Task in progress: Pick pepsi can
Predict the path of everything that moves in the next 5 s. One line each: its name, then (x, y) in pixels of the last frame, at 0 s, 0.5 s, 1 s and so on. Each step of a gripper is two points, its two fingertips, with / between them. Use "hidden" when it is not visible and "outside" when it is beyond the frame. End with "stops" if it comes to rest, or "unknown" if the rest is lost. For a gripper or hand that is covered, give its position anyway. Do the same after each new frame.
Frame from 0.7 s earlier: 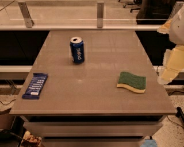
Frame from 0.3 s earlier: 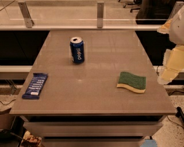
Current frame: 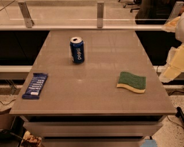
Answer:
white robot gripper with yellow fingers: (163, 79)/(163, 28) (165, 77)/(170, 26) (158, 73)/(167, 26) (146, 70)/(157, 27) (135, 66)/(147, 28) (124, 60)/(141, 29) (120, 57)/(135, 26) (109, 55)/(124, 27) (100, 54)/(116, 28) (91, 52)/(107, 28) (83, 52)/(99, 29)

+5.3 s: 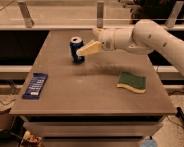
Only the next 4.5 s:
blue pepsi can: (77, 50) (77, 50) (77, 50) (77, 50) (76, 49) (75, 49) (75, 44) (75, 38) (76, 30) (77, 22)
white robot gripper with yellow fingers: (78, 53)/(94, 30) (74, 54)/(88, 32) (72, 52)/(82, 35) (70, 49)/(76, 37) (69, 48)/(76, 37) (68, 47)/(75, 37) (67, 43)/(74, 32) (66, 36)/(74, 24) (67, 29)/(76, 16) (68, 21)/(76, 6)

